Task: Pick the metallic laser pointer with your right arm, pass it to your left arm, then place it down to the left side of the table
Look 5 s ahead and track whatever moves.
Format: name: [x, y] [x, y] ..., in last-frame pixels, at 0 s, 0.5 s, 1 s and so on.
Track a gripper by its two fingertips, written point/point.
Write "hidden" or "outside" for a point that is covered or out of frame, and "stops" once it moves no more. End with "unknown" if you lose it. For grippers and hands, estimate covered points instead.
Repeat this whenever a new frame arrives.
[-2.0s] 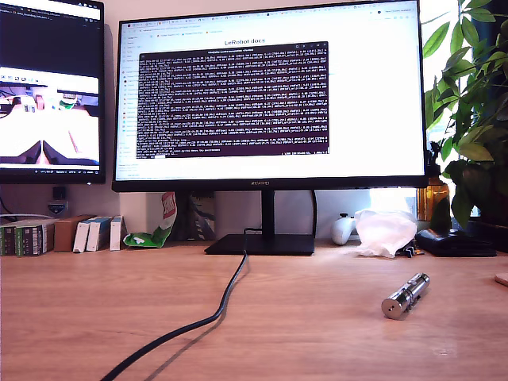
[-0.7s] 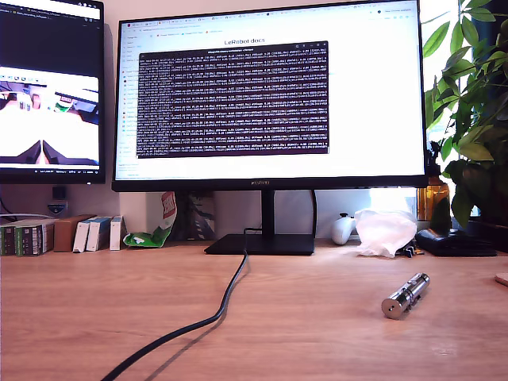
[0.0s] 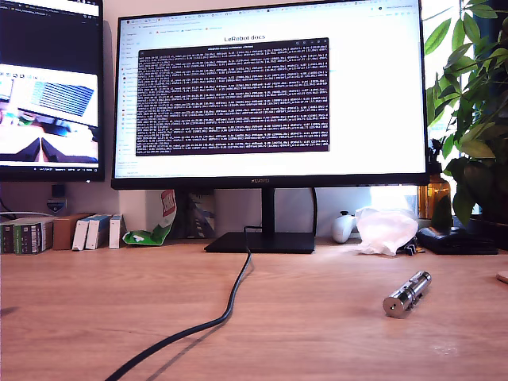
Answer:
metallic laser pointer: [407, 294] [407, 294] [407, 294] [407, 294] [407, 294] [407, 294] [407, 294] [409, 293] [408, 292] [371, 240] [313, 155]
right gripper: outside outside [449, 150]/[456, 152] [442, 203]/[457, 209] [389, 236]/[435, 249] [378, 262]/[427, 277] [390, 284]/[438, 300] [403, 288]/[435, 299] [409, 285]/[428, 294] [376, 235]/[387, 242] [320, 153]/[326, 160]

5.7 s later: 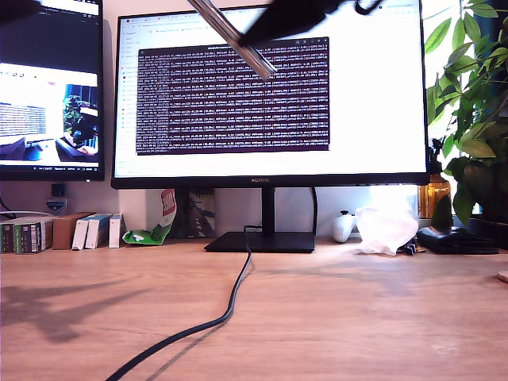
metallic laser pointer: [231, 35] [190, 8] [171, 0] [170, 0] [152, 15] [122, 42] [111, 65] [111, 88] [103, 104] [90, 121] [74, 181]
left gripper: [40, 3]/[43, 8] outside outside outside outside [128, 16]/[134, 11] [120, 44]/[127, 41] [121, 69]/[129, 67] [116, 87]/[124, 85] [107, 107]/[114, 107] [93, 168]/[101, 170]
right gripper: [240, 39]/[239, 44] outside outside outside outside [227, 57]/[235, 68] [288, 83]/[293, 88] [358, 94]/[364, 98] [423, 95]/[429, 98] [469, 92]/[475, 95] outside

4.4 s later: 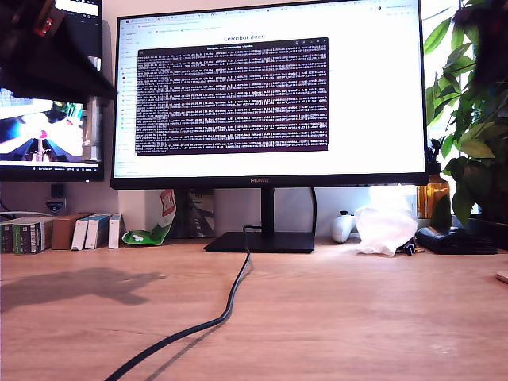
metallic laser pointer: [93, 110] [76, 167] [66, 237] [60, 264] [76, 279] [83, 287] [79, 286] stops
left gripper: [110, 95]/[117, 94] [94, 154]/[102, 156] [89, 222]/[98, 225] [83, 260]/[96, 258] [56, 272]/[83, 266] [44, 271]/[71, 264] [54, 256]/[63, 252] outside outside outside outside

